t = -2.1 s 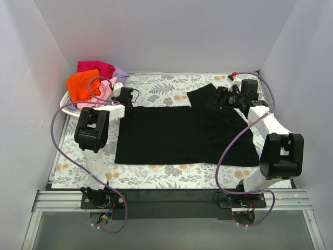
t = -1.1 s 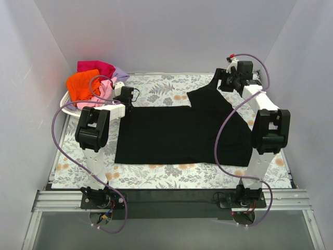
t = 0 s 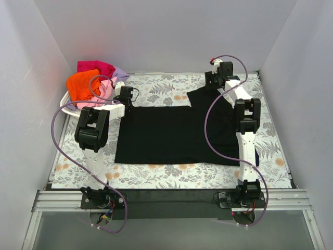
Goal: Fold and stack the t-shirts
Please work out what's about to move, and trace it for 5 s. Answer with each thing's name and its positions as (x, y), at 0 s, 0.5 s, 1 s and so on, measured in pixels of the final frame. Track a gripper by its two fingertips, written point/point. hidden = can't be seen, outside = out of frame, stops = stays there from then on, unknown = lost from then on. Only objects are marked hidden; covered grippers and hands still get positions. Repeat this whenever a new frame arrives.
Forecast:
black t-shirt: (187, 132) (187, 132) (187, 132) (187, 133) (187, 134) (187, 137) (187, 140) stops
robot's left gripper: (125, 108)/(126, 107) (125, 108)/(126, 107) (124, 107)/(126, 106) (124, 111)/(126, 110) (123, 111)/(125, 110) (120, 115)/(122, 114) (118, 118)/(120, 118) (118, 123)/(120, 123) (110, 131)/(125, 124) (122, 124)/(137, 119) (128, 124)/(143, 119)
robot's right gripper: (206, 87)/(215, 85) (209, 86)/(210, 85) (213, 82)/(215, 82) (215, 96)/(216, 96) (219, 103)/(220, 103) (224, 111)/(226, 110) (227, 118)/(228, 118) (229, 124)/(230, 124) (228, 127)/(239, 127) (211, 123)/(221, 122) (209, 122)/(218, 121)

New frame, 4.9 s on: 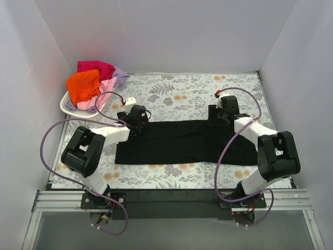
robot's right gripper: (208, 121)/(218, 120) (211, 123)/(217, 122) (215, 123)/(216, 123) (211, 136)/(212, 135) (209, 128)/(218, 128) (210, 125)/(218, 125) (212, 125)/(213, 125) (212, 131)/(213, 131) (207, 141)/(210, 141) (204, 144)/(212, 143) (218, 125)/(228, 126)

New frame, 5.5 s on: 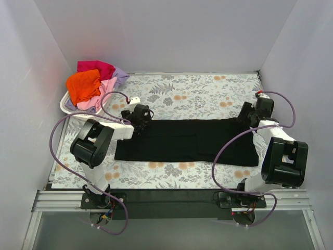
robot's left gripper: (131, 122)/(146, 118) (130, 122)/(146, 118) (130, 121)/(145, 117) (130, 121)/(145, 117) (130, 121)/(145, 117) (130, 121)/(145, 117) (130, 121)/(145, 116) (128, 124)/(143, 118) (128, 135)/(143, 129) (136, 133)/(153, 130) (138, 137)/(155, 133)
robot's right gripper: (238, 118)/(247, 121) (240, 124)/(242, 124) (246, 125)/(247, 125) (241, 120)/(248, 123) (238, 120)/(240, 122) (239, 122)/(240, 123) (241, 123)/(242, 124) (234, 109)/(235, 109) (229, 104)/(235, 106) (220, 115)/(232, 116) (215, 120)/(226, 121)

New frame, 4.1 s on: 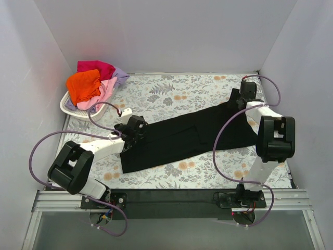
black t-shirt: (191, 136) (191, 136) (191, 134) (193, 132) (196, 134) (196, 133) (196, 133) (195, 132) (192, 130) (189, 129) (189, 129)
robot's left gripper: (128, 136)/(144, 130) (137, 136)/(154, 132) (139, 139)/(156, 135) (158, 153)/(174, 150) (175, 165)/(190, 165) (176, 160)/(192, 163) (183, 161)/(198, 165) (184, 159)/(199, 162) (184, 158)/(199, 161) (177, 155)/(193, 159) (164, 156)/(180, 158)
robot's right gripper: (230, 106)/(241, 108) (218, 120)/(231, 121) (214, 115)/(225, 116) (204, 96)/(215, 96) (191, 92)/(202, 92) (204, 93)/(218, 92) (204, 107)/(216, 107) (196, 98)/(208, 98) (189, 95)/(200, 95) (186, 99)/(198, 98) (194, 121)/(208, 119)

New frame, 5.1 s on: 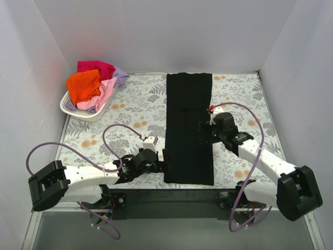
black t-shirt: (189, 129) (189, 129) (189, 129) (189, 129) (189, 129) (189, 129) (188, 130) (188, 129) (188, 123) (189, 115) (189, 110)
robot's left gripper: (157, 162)/(174, 164) (157, 172)/(173, 172) (163, 179)/(172, 179) (162, 180)/(169, 180) (161, 180)/(167, 179) (163, 180)/(166, 180) (163, 180)/(165, 180) (165, 179)/(167, 179) (169, 161)/(171, 161) (171, 136)/(173, 135) (171, 119)/(173, 119)
robot's right gripper: (197, 137)/(211, 134) (200, 157)/(213, 155) (200, 172)/(214, 171) (200, 178)/(214, 177) (198, 180)/(212, 180) (200, 183)/(209, 182) (205, 184)/(206, 184) (203, 184)/(204, 183) (201, 161)/(202, 161) (200, 137)/(202, 137) (200, 122)/(201, 121)

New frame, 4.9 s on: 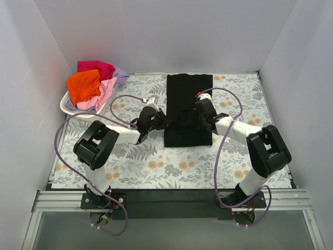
black t-shirt: (189, 110) (189, 108) (189, 106) (189, 106) (189, 108) (188, 112) (186, 117) (185, 121) (185, 124) stops
robot's left gripper: (171, 121)/(173, 121) (172, 109)/(174, 109) (170, 106)/(175, 105) (165, 100)/(178, 98) (185, 120)/(197, 121) (185, 126)/(196, 128) (183, 137)/(194, 139) (181, 145)/(193, 149) (167, 142)/(183, 144) (155, 159)/(170, 158) (162, 158)/(173, 156)
robot's right gripper: (200, 122)/(201, 122) (203, 112)/(204, 112) (202, 110)/(207, 110) (200, 96)/(214, 95) (195, 105)/(207, 104) (192, 112)/(203, 111) (192, 109)/(202, 108) (198, 121)/(210, 120) (203, 142)/(216, 141) (204, 153)/(217, 153) (205, 155)/(212, 155)

